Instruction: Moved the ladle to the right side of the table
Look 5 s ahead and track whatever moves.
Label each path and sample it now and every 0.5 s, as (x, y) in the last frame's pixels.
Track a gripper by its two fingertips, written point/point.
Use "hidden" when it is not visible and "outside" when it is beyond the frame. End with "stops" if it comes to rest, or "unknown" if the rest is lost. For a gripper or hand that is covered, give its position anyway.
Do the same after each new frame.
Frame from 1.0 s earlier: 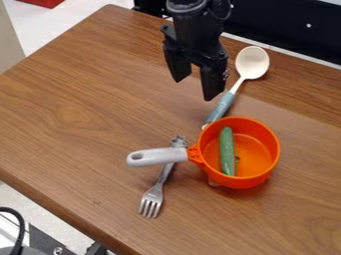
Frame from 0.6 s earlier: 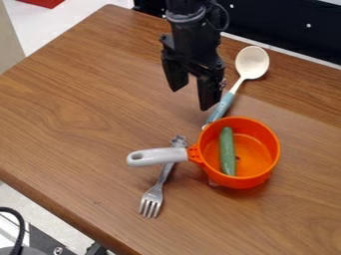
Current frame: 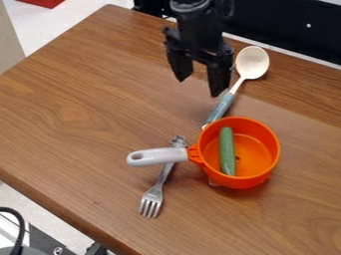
white ladle with blue handle: (238, 85) (238, 85) (238, 85) (238, 85) (238, 85) (239, 86) (214, 61) (161, 46) (134, 68) (116, 98) (106, 118)
black robot gripper: (182, 80)/(215, 96) (185, 77)/(221, 91) (193, 80)/(233, 88) (202, 100)/(240, 109) (210, 106)/(241, 115) (217, 108)/(234, 113) (193, 83)/(206, 87) (137, 66)/(150, 71) (110, 89)/(123, 94) (94, 120)/(107, 125) (83, 136)/(99, 143)

